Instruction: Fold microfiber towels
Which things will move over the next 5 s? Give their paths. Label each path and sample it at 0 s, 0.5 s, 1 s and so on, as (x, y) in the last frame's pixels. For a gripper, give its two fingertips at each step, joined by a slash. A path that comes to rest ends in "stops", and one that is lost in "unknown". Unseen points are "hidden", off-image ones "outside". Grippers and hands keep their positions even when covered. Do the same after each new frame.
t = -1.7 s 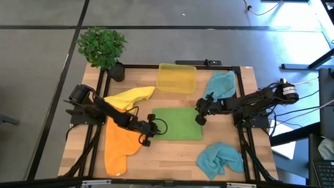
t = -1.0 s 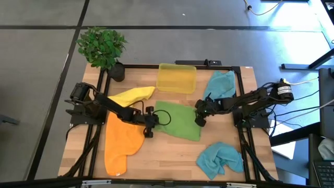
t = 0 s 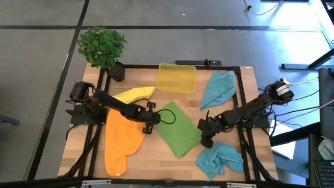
robot's left gripper: (156, 119)/(156, 120) (167, 134)/(167, 135) (178, 145)/(178, 145) (180, 148)/(179, 148) (170, 149)/(170, 149) (164, 148)/(164, 148) (161, 147)/(161, 147) (162, 154)/(162, 154) stops
robot's right gripper: (202, 137)/(202, 137) (192, 126)/(192, 126) (182, 116)/(182, 116) (183, 113)/(183, 113) (187, 114)/(187, 114) (191, 120)/(191, 120) (190, 121)/(190, 120) (190, 140)/(189, 137) (191, 154)/(188, 147) (190, 158)/(186, 150) (188, 157)/(186, 152)

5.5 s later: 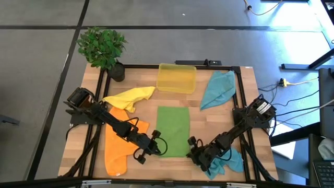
green microfiber towel: (173, 131) (172, 131) (172, 130) (172, 129) (172, 129) (172, 128) (172, 128) (172, 128) (172, 128) (173, 128) (171, 138)
robot's left gripper: (160, 154)/(160, 154) (161, 151)/(158, 157) (160, 150)/(157, 157) (161, 149)/(158, 156) (161, 151)/(159, 158) (162, 151)/(160, 158) (159, 150)/(159, 158) (159, 149)/(159, 156) (160, 148)/(160, 154) (160, 154)/(160, 154) (160, 161)/(160, 161)
robot's right gripper: (187, 155)/(187, 154) (183, 149)/(183, 149) (179, 142)/(179, 142) (178, 137)/(178, 136) (178, 135)/(178, 135) (178, 135)/(178, 135) (178, 135)/(178, 135) (178, 135)/(178, 135) (178, 136)/(178, 136) (183, 144)/(183, 144) (188, 152)/(188, 152)

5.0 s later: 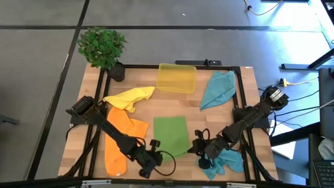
green microfiber towel: (171, 138) (171, 135) (171, 131) (171, 129) (171, 128) (171, 128) (171, 127) (171, 127) (171, 127) (172, 125) (173, 123)
robot's left gripper: (160, 161)/(160, 161) (160, 148)/(160, 149) (158, 131)/(158, 131) (159, 121)/(159, 121) (159, 114)/(159, 118) (161, 127)/(160, 131) (164, 135)/(163, 139) (163, 136)/(162, 144) (164, 135)/(162, 143) (163, 133)/(162, 142) (159, 118)/(158, 126)
robot's right gripper: (188, 152)/(188, 152) (185, 136)/(185, 136) (185, 122)/(185, 122) (184, 116)/(184, 116) (182, 115)/(184, 112) (182, 128)/(183, 125) (182, 139)/(182, 135) (184, 142)/(183, 134) (185, 142)/(184, 133) (187, 137)/(187, 128) (189, 123)/(191, 115)

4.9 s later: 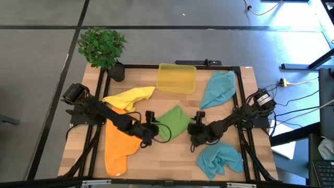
green microfiber towel: (173, 123) (172, 120) (171, 119) (171, 119) (171, 120) (171, 119) (171, 119) (171, 119) (172, 118) stops
robot's left gripper: (160, 121)/(159, 129) (159, 114)/(158, 121) (156, 121)/(154, 129) (155, 121)/(153, 128) (156, 122)/(154, 129) (158, 122)/(155, 129) (158, 122)/(155, 129) (157, 125)/(154, 133) (159, 129)/(156, 136) (162, 125)/(159, 135) (162, 123)/(159, 133)
robot's right gripper: (190, 125)/(191, 118) (186, 114)/(189, 107) (186, 116)/(187, 109) (180, 138)/(179, 130) (180, 137)/(178, 130) (177, 134)/(175, 127) (177, 134)/(176, 132) (177, 134)/(177, 134) (180, 129)/(180, 129) (179, 125)/(179, 125) (178, 125)/(178, 125)

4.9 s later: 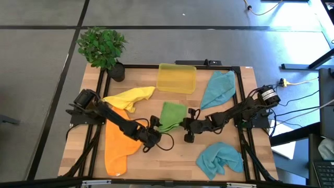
green microfiber towel: (172, 117) (173, 116) (173, 116) (171, 123) (170, 127) (169, 130) (168, 132) (167, 131) (163, 128) (161, 125) (160, 124)
robot's left gripper: (162, 124)/(159, 134) (161, 123)/(159, 130) (160, 128)/(159, 129) (160, 135)/(160, 135) (161, 147)/(161, 147) (162, 140)/(162, 140) (159, 143)/(159, 143) (158, 142)/(158, 142) (155, 134)/(155, 134) (152, 124)/(152, 124) (149, 122)/(149, 122)
robot's right gripper: (178, 125)/(178, 125) (178, 125)/(178, 125) (178, 125)/(178, 125) (181, 133)/(181, 133) (182, 140)/(182, 140) (179, 131)/(179, 131) (179, 134)/(179, 134) (176, 130)/(176, 130) (175, 125)/(175, 125) (172, 115)/(172, 115) (167, 110)/(167, 110)

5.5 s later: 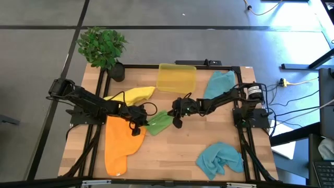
robot's left gripper: (149, 126)/(149, 126) (151, 122)/(151, 122) (151, 121)/(151, 123) (151, 120)/(151, 123) (151, 120)/(150, 123) (154, 125)/(154, 128) stops
robot's right gripper: (167, 115)/(167, 115) (170, 113)/(170, 112) (171, 112)/(171, 112) (171, 113)/(172, 111) (171, 114)/(171, 110) (169, 111)/(169, 111) (169, 106)/(169, 106) (168, 109)/(168, 109) (168, 111)/(168, 111) (168, 108)/(168, 108) (167, 106)/(167, 106)

